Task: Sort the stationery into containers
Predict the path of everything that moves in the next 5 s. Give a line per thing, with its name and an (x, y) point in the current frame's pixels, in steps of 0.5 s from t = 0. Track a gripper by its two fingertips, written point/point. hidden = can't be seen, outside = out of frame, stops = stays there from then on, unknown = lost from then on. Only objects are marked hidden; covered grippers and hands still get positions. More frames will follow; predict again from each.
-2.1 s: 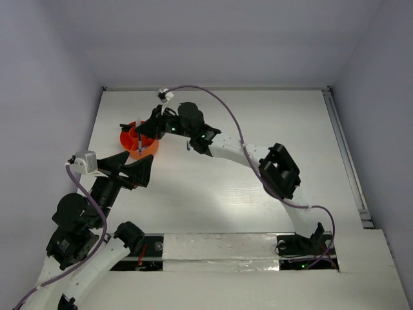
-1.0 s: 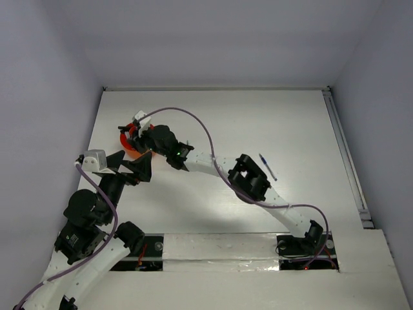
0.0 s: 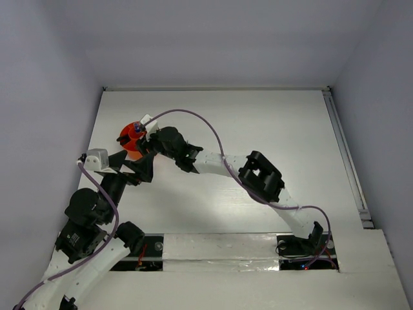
clear pen with blue grip: hidden (268, 167) (268, 167) (267, 167) (265, 167) (235, 165) (208, 159) (193, 155) (181, 152) (164, 150) (160, 151)
robot's left gripper: (127, 150)/(153, 152) (131, 149)/(157, 151) (173, 152)/(192, 160) (190, 165)/(204, 172) (194, 171)/(203, 176) (203, 178)/(210, 180) (201, 169)/(209, 171) (205, 166)/(206, 166) (186, 163)/(187, 163) (165, 159)/(166, 160) (162, 161)/(164, 161)
robot's right gripper: (135, 146)/(143, 136) (149, 139)/(162, 127) (251, 141)/(258, 142) (259, 159)/(271, 160) (263, 160)/(265, 160) (232, 156)/(232, 156) (200, 148)/(201, 148) (197, 150)/(197, 150) (196, 149)/(201, 146) (189, 143)/(198, 141) (182, 150)/(189, 148)

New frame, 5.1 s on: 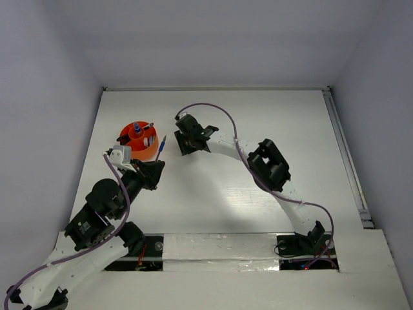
robot's right gripper: (183, 150)/(190, 148) (181, 147)/(190, 143) (189, 151)/(190, 150) (210, 170)/(214, 165) (211, 184)/(224, 176) (200, 184)/(212, 179) (201, 177)/(214, 172) (200, 165)/(214, 160) (204, 163)/(219, 159) (207, 157)/(223, 153) (201, 151)/(215, 147)

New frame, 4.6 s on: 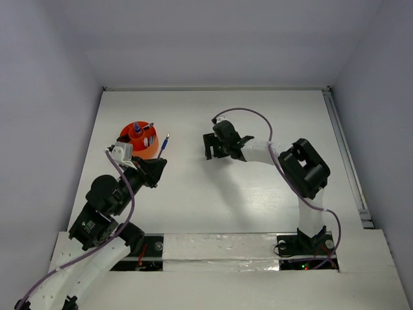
clear pen with blue grip: (162, 149) (162, 149) (163, 149) (163, 149) (172, 155) (186, 160) (190, 155) (193, 152) stops
clear pen cap with blue clip: hidden (214, 151) (215, 151) (215, 151) (217, 150) (215, 141) (212, 133) (209, 131) (207, 133) stops
robot's left gripper: (164, 159)/(166, 159) (164, 159)/(166, 159) (165, 158)/(166, 159) (165, 158)/(166, 159) (171, 161)/(173, 162) (189, 169)/(190, 169) (195, 163)/(196, 164) (197, 161)/(198, 161) stops
robot's right gripper: (206, 154)/(221, 151) (202, 151)/(217, 146) (212, 152)/(217, 150) (212, 148)/(217, 146) (217, 152)/(218, 151) (214, 128)/(216, 128) (213, 120)/(214, 120) (210, 122)/(211, 122) stops

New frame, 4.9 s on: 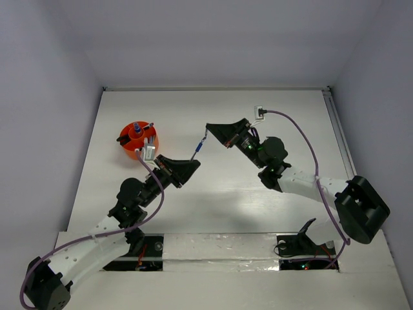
clear pen with blue grip: (196, 152) (195, 152) (195, 152) (195, 151) (195, 150) (198, 152) (198, 157) (199, 162) (198, 165) (186, 157) (164, 139)
clear pen cap with blue clip: (206, 133) (205, 133) (204, 134) (203, 134) (202, 133) (200, 135) (199, 139) (201, 146) (201, 149) (186, 140) (162, 121)
robot's left gripper: (198, 161)/(199, 161) (198, 161)/(199, 161) (198, 160)/(198, 161) (197, 159)/(197, 159) (198, 156)/(199, 157) (205, 159)/(206, 160) (205, 164)/(205, 165) (203, 171)/(204, 172) (203, 174)/(204, 174) (184, 161)/(199, 173) (141, 156)/(161, 167)
robot's right gripper: (208, 123)/(208, 123) (208, 122)/(208, 123) (205, 125)/(206, 124) (205, 125)/(205, 125) (203, 126)/(203, 126) (199, 130)/(199, 129) (198, 137)/(199, 136) (201, 145)/(202, 145) (201, 147)/(201, 147) (183, 142)/(184, 141) (164, 119)/(165, 118)

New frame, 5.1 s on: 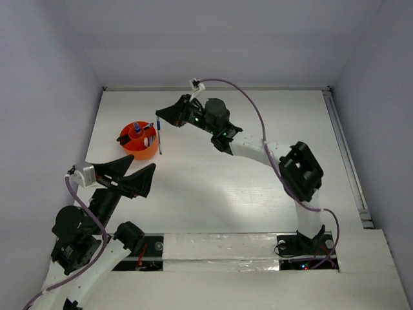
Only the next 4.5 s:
white and blue pen: (146, 142) (146, 142) (146, 142) (148, 142) (150, 142) (150, 142) hidden (153, 136) (152, 132) (152, 132)
clear pen with blue grip: (159, 135) (130, 128) (133, 133) (134, 137) (135, 138) (136, 138) (137, 141) (134, 142) stops
clear pen cap with blue clip: (157, 117) (126, 112) (128, 119) (128, 123) (129, 124) (130, 125) (134, 134) (127, 137) (128, 143) hidden
robot's left gripper: (133, 154)/(155, 163) (119, 155)/(142, 158) (120, 153)/(144, 155) (121, 152)/(146, 154) (122, 152)/(146, 154) (122, 152)/(146, 153) (120, 151)/(145, 153) (119, 152)/(144, 152) (124, 148)/(148, 148) (134, 136)/(157, 139)
robot's right gripper: (156, 113)/(156, 112) (125, 106)/(126, 105) (125, 114)/(126, 113) (126, 120)/(127, 119) (126, 120)/(126, 119) (127, 119)/(128, 118) (132, 131)/(135, 127) (135, 129)/(146, 114) (192, 134)/(210, 126) (261, 127)/(280, 127)

